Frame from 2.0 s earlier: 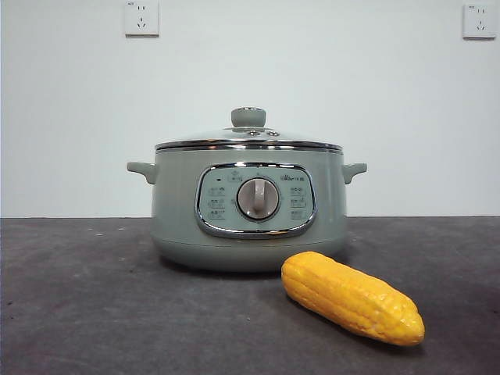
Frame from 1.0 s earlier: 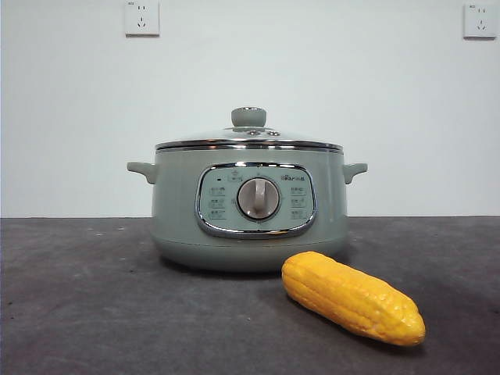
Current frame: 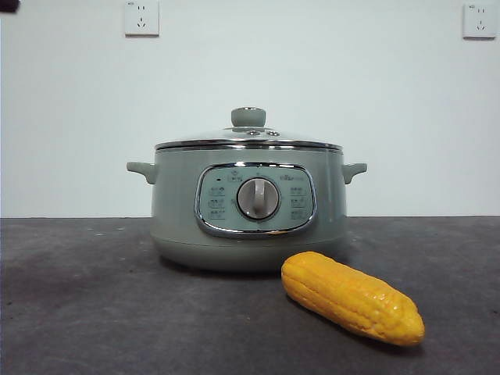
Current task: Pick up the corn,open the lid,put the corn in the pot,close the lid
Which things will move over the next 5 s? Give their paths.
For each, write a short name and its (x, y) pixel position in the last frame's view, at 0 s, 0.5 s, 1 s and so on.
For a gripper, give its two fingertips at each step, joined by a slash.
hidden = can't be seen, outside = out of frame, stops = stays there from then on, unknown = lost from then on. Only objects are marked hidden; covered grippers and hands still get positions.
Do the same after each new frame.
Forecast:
yellow corn cob: (352, 298) (352, 298) (352, 298) (352, 298) (356, 298) (386, 275) (446, 123) (467, 108) (467, 108) (466, 107) (459, 104)
left gripper: (17, 9)/(8, 3) (35, 35)/(26, 29) (50, 40)/(40, 34) (54, 40)/(44, 34) (56, 46)/(46, 40) (62, 80)/(53, 73) (156, 54)/(154, 38) (208, 58)/(230, 43) (215, 95)/(266, 78) (227, 122)/(278, 108) (231, 126)/(279, 116)
right gripper: outside (481, 59)/(498, 98) (386, 137)/(469, 177) (319, 236)/(420, 251) (316, 299)/(391, 287) (359, 289)/(404, 270) (445, 129)/(478, 131) (493, 113)/(498, 116) (494, 113)/(498, 116) (491, 113)/(498, 115) (480, 110)/(498, 113)

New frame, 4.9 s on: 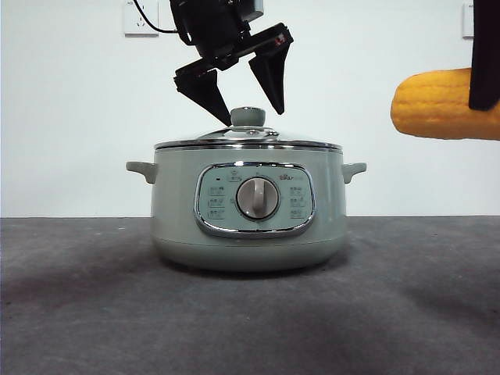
yellow corn cob: (459, 104) (460, 105) (459, 104) (449, 96) (346, 33) (271, 74) hidden hidden hidden hidden hidden
glass pot lid with knob: (248, 134) (248, 134) (248, 134) (242, 111) (177, 84) (113, 64) (83, 57) (83, 57) (105, 56) (166, 59) (216, 92)
left gripper: (230, 126)/(281, 114) (233, 127)/(269, 122) (234, 127)/(266, 124) (229, 97)/(259, 92) (165, 69)/(196, 66) (101, 47)/(133, 47) (70, 39)/(104, 40) (70, 39)/(104, 40) (90, 35)/(124, 36) (148, 35)/(183, 34) (198, 70)/(234, 69)
right gripper: (480, 109)/(498, 112) (482, 110)/(498, 113) (479, 109)/(498, 113) (453, 99)/(485, 102) outside (230, 134)/(266, 123) (235, 158)/(269, 151) (231, 186)/(273, 184) (258, 119)/(291, 119) outside outside

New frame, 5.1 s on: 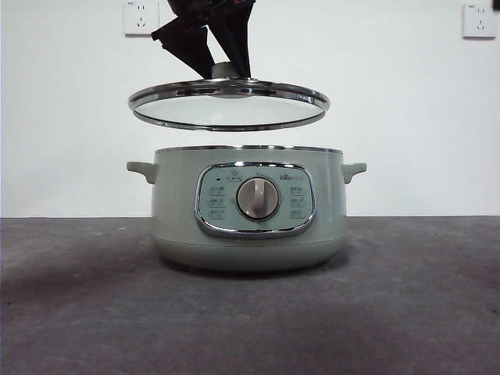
glass pot lid with knob: (229, 102) (242, 128) (249, 132) stops
left gripper: (212, 80)/(248, 80) (226, 114)/(260, 113) (233, 122)/(266, 120) (235, 126)/(267, 124) (235, 127)/(268, 124) (227, 109)/(278, 99) outside outside outside outside outside
right gripper: outside outside outside outside outside outside (495, 51)/(498, 51) (479, 47)/(489, 47) stops

